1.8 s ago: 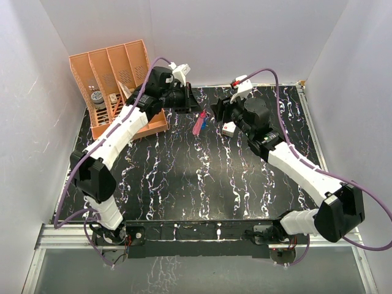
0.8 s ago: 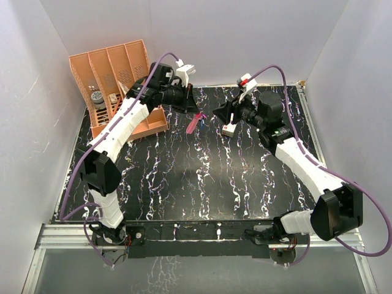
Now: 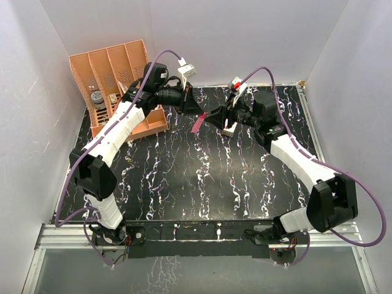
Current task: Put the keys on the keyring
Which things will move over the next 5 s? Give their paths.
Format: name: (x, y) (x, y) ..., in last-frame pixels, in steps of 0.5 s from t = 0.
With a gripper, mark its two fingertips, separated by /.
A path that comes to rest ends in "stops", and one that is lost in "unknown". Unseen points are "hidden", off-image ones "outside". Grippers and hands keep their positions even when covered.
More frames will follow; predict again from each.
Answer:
keyring with pink strap: (198, 123) (197, 123) (197, 123) (197, 122) (197, 120) (197, 117) (198, 114) (198, 111) (198, 111) (199, 109) (200, 109)
blue-headed key: hidden hidden (204, 127) (204, 125) (203, 123) (202, 121) (201, 118) stops
robot's left gripper: (203, 112)/(204, 113) (204, 114)/(205, 115) (205, 114)/(205, 114) (203, 111)/(206, 115) (188, 101)/(193, 104) (190, 111)/(193, 112) (192, 108)/(195, 108) (195, 107)/(198, 108) (198, 106)/(200, 107) stops
robot's right gripper: (205, 118)/(210, 112) (205, 117)/(207, 114) (204, 117)/(205, 116) (204, 117)/(204, 116) (205, 114)/(206, 113) (206, 109)/(206, 109) (206, 106)/(206, 105) stops

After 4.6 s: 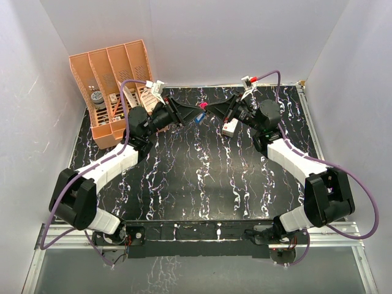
keyring with pink strap: (200, 109) (200, 109) (201, 108) (201, 108) (201, 107) (202, 106) (203, 110) (206, 116) (208, 121) (211, 124) (211, 125)
blue-headed key: (200, 117) (200, 117) (201, 117) (201, 116) (201, 116) (202, 115) (203, 117) (204, 121) (205, 124) hidden hidden
robot's left gripper: (200, 108)/(203, 109) (199, 109)/(201, 110) (198, 109)/(201, 110) (201, 106)/(203, 107) (202, 107)/(204, 107) (203, 106)/(203, 106) (201, 107)/(202, 107) (203, 101)/(203, 101) (204, 115)/(205, 115) (207, 120)/(208, 120) (209, 123)/(209, 123)
robot's right gripper: (206, 106)/(206, 106) (206, 105)/(206, 105) (206, 105)/(206, 105) (206, 105)/(206, 105) (206, 105)/(206, 105) (206, 105)/(206, 104) (206, 106)/(212, 102) (213, 116)/(228, 107) (214, 128)/(229, 117) (202, 134)/(217, 124) (199, 126)/(214, 117)

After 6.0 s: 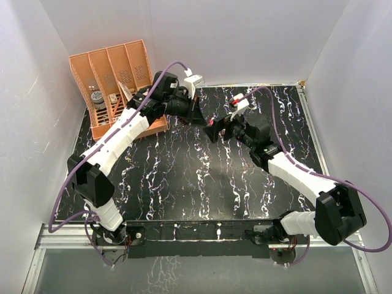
keyring with pink strap: (211, 124) (199, 131) (202, 135) (205, 137) (206, 139) (207, 141) (203, 142) (201, 146) (203, 146) (205, 145) (207, 144)
blue-headed key: hidden (208, 136) (207, 139) (206, 140) hidden hidden (209, 134) (206, 139) (203, 147) stops
robot's left gripper: (206, 124)/(207, 124) (202, 133)/(203, 133) (202, 133)/(202, 134) (203, 133)/(203, 133) (203, 135)/(204, 135) (203, 141)/(203, 141) (201, 145)/(201, 145) (199, 150)/(200, 150) (199, 146)/(200, 146) (202, 140)/(202, 140) (203, 140)/(203, 141)
robot's right gripper: (204, 127)/(221, 118) (213, 121)/(232, 113) (213, 122)/(231, 113) (210, 136)/(225, 124) (202, 146)/(216, 134) (202, 144)/(217, 133) (204, 142)/(220, 130) (205, 137)/(221, 126) (212, 124)/(231, 114) (211, 130)/(221, 123) (209, 134)/(213, 130)

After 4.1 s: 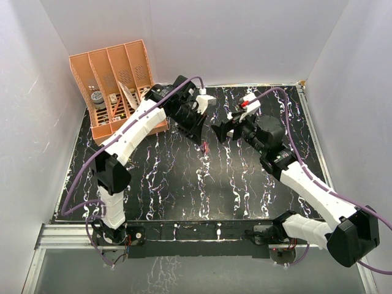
keyring with pink strap: (204, 146) (206, 145) (207, 144) (208, 144) (209, 144) (209, 142) (208, 138) (208, 135) (206, 133) stops
blue-headed key: (203, 149) (204, 149) (205, 149) (206, 149) (207, 149) (207, 147) (206, 144) (205, 140) (206, 138) stops
robot's left gripper: (200, 144)/(201, 145) (202, 140)/(202, 140) (203, 141)/(203, 141) (205, 142)/(205, 142) (205, 142)/(205, 142) (206, 140)/(207, 140) (207, 136)/(209, 138) (206, 128)/(209, 131) (208, 125)/(209, 126) stops
robot's right gripper: (212, 125)/(230, 114) (212, 131)/(219, 124) (208, 135)/(212, 131) (207, 137)/(210, 134) (207, 137)/(208, 136) (208, 136)/(208, 135) (208, 133)/(209, 132) (208, 126)/(209, 126) (209, 124)/(209, 124) stops

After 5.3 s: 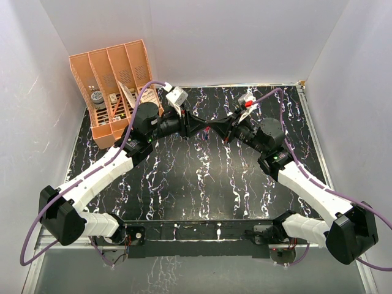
keyring with pink strap: (206, 131) (206, 132) (207, 135) (207, 131) (211, 127) hidden (216, 116) (213, 125) (212, 128) (213, 135) (213, 141)
robot's left gripper: (206, 122)/(208, 124) (207, 122)/(207, 123) (206, 122)/(207, 123) (208, 117)/(209, 117) (211, 119)/(212, 119) (211, 121)/(211, 121) (210, 120)/(211, 121) (208, 127)/(209, 128) (208, 126)/(209, 127) (208, 133)/(208, 134) (208, 136)/(209, 137)
robot's right gripper: (208, 122)/(209, 122) (209, 122)/(209, 121) (208, 123)/(217, 116) (208, 129)/(224, 116) (200, 132)/(214, 121) (201, 126)/(217, 117) (206, 124)/(224, 117) (216, 119)/(234, 113) (219, 117)/(238, 111) (219, 123)/(230, 116) (216, 131)/(220, 126)

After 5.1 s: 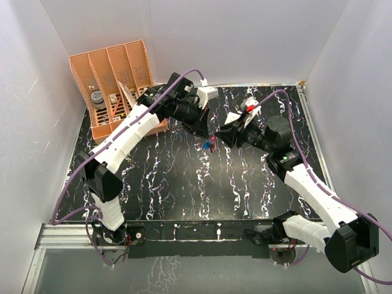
keyring with pink strap: (213, 142) (214, 142) (215, 143) (215, 143) (214, 140) (213, 137) (211, 136) (211, 136) (211, 135) (210, 130) (206, 140)
blue-headed key: (207, 145) (208, 144) (208, 144) (208, 143) (204, 140) (203, 137) (204, 139) (204, 139) (204, 139) (204, 133) (203, 140)
robot's left gripper: (209, 137)/(209, 137) (210, 136)/(210, 137) (210, 138)/(210, 138) (210, 137)/(211, 137) (210, 134)/(213, 136) (208, 126)/(211, 129) (211, 124)/(212, 125) (210, 125)/(212, 126) (210, 126)/(210, 127) (211, 119)/(211, 119) (211, 125)/(212, 125)
robot's right gripper: (215, 132)/(219, 128) (213, 134)/(216, 131) (211, 135)/(213, 133) (211, 135)/(211, 135) (211, 130)/(211, 129) (211, 125)/(211, 124) (211, 125)/(211, 125) (211, 125)/(211, 125) (210, 126)/(211, 125) (213, 126)/(229, 115) (208, 131)/(222, 120)

